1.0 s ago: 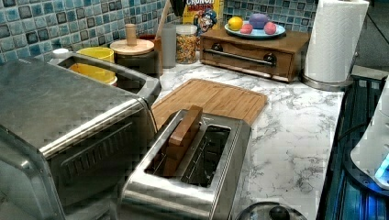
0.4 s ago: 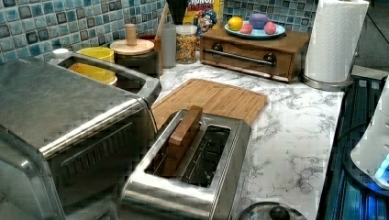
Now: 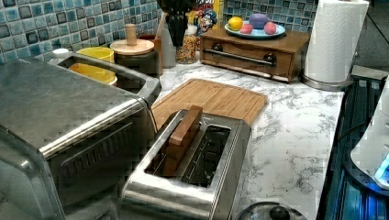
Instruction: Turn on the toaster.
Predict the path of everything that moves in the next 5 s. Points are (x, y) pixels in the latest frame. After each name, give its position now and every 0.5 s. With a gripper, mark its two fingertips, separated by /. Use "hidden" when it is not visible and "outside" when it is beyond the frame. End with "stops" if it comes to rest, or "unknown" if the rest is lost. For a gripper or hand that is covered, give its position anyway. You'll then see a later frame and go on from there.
wooden toast block: (184, 142) (184, 142) (184, 142) (184, 142) (184, 142) (184, 142) (184, 142) (182, 152) (179, 160) stops
black robot gripper: (177, 46)/(179, 43) (191, 69)/(192, 65) (193, 80)/(194, 76) (199, 95)/(200, 91) (210, 108)/(211, 103) (220, 114)/(221, 109) (224, 120)/(225, 115) (222, 132)/(222, 127) (220, 138)/(221, 133) (219, 141)/(220, 136) (218, 142)/(219, 137)

